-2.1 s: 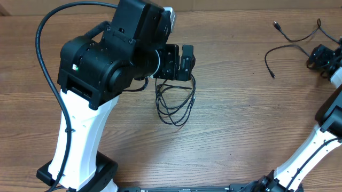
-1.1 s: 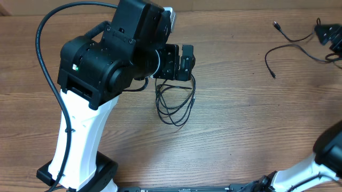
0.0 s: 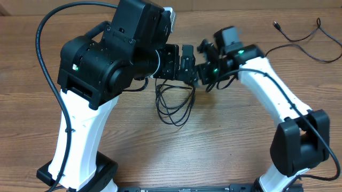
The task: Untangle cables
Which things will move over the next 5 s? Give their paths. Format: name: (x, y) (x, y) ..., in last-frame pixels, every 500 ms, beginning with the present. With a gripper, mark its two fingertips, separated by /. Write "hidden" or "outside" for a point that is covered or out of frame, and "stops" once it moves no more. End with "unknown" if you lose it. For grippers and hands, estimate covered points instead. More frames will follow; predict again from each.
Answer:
long black cable with silver plugs: (176, 97) (176, 97) (177, 97) (184, 91) (215, 67) (227, 58) (230, 51) (227, 54) (225, 57) (225, 57) (229, 59)
short thin black cable: (175, 103) (175, 103) (175, 103) (176, 103) (180, 100) (183, 102) (186, 103) (187, 105) stops
robot's left gripper: (158, 60)/(194, 62) (158, 60)/(194, 62) (158, 60)/(194, 62) (158, 60)/(194, 62) (158, 60)/(194, 62) (158, 60)/(194, 62) (158, 60)/(194, 62) (158, 60)/(194, 62) (158, 60)/(194, 62) (166, 64)/(198, 73) (196, 82)/(214, 93)
robot's right gripper: (187, 81)/(208, 76) (183, 93)/(198, 79) (184, 87)/(184, 87) (198, 76)/(198, 76) (237, 30)/(237, 30) (273, 5)/(273, 5) outside outside outside stops

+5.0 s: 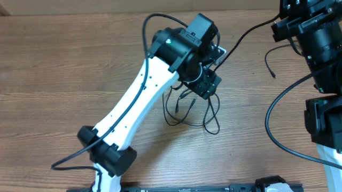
long black cable with silver plugs: (229, 59) (230, 59) (238, 57) (227, 59) (183, 80) (177, 79) (168, 80) (170, 81) (172, 85) (171, 85) (175, 81)
short thin black cable: (187, 108) (188, 108) (188, 108) (187, 105) (181, 102) (179, 97) (175, 98) (173, 101) stops
robot's left gripper: (196, 82)/(214, 93) (206, 89)/(206, 89) (205, 88)/(205, 89) (196, 77)/(196, 77) (177, 61)/(177, 61) (147, 50)/(147, 50) (151, 52)/(152, 52) (154, 59)/(154, 59) (161, 62)/(161, 62) (150, 75)/(165, 55) (127, 84)/(150, 56)
robot's right gripper: outside outside outside (305, 16)/(305, 16) (265, 37)/(292, 43) (224, 67)/(236, 50) (182, 91)/(184, 62) (167, 85)/(169, 63) (167, 77)/(168, 68) (165, 71)/(165, 71) (173, 51)/(173, 51)

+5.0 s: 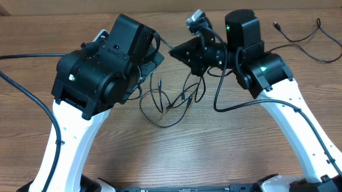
long black cable with silver plugs: (175, 81) (196, 77) (216, 73) (235, 72) (250, 77) (255, 81) (260, 85) (263, 89) (266, 93) (273, 90) (289, 90)
short thin black cable: (172, 103) (175, 103) (179, 103) (182, 102) (183, 102) (183, 102) (183, 101) (184, 102) (185, 102) (184, 102) (199, 102)
robot's left gripper: (127, 84)/(150, 56) (119, 82)/(149, 60) stops
robot's right gripper: (173, 51)/(173, 51) (208, 19)/(208, 19) (232, 24)/(232, 24) (254, 37)/(254, 37) (278, 44)/(278, 44) (304, 18)/(304, 18) (309, 39)/(309, 39) outside (309, 60)/(309, 60) outside outside

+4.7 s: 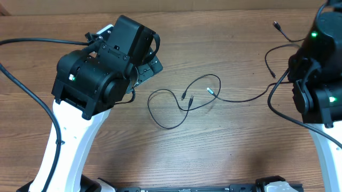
long black cable with silver plugs: (278, 85) (297, 93) (285, 93) (283, 82) (285, 75) (290, 72) (298, 69) (302, 69) (301, 65) (300, 61) (276, 64)
short thin black cable: (183, 102) (209, 102) (212, 102) (213, 102) (213, 102) (213, 102) (212, 101) (212, 99) (212, 101) stops
robot's right gripper: outside outside outside outside outside (320, 21)/(320, 21) outside outside outside outside outside

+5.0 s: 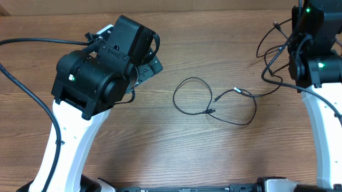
long black cable with silver plugs: (276, 64) (295, 63) (305, 69) (308, 83) (310, 94) stops
robot's right gripper: outside outside outside outside outside outside (280, 41)/(299, 50) (229, 74)/(247, 72) (211, 95)/(228, 87) (210, 111)/(225, 104) (203, 119)/(217, 112)

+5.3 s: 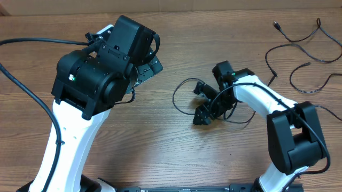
short thin black cable: (213, 103) (212, 104) (211, 104) (210, 102) (209, 101) (206, 88) (205, 71) (225, 66) (257, 68) (278, 72) (291, 75)
robot's right gripper: (196, 123)/(208, 114) (199, 122)/(206, 117) (201, 125)/(209, 119) (205, 124)/(205, 124) (202, 111)/(202, 111) (196, 59)/(196, 59) (207, 43)/(207, 43) (253, 37)/(253, 37) (293, 46)/(293, 46) (329, 53)/(330, 53) outside

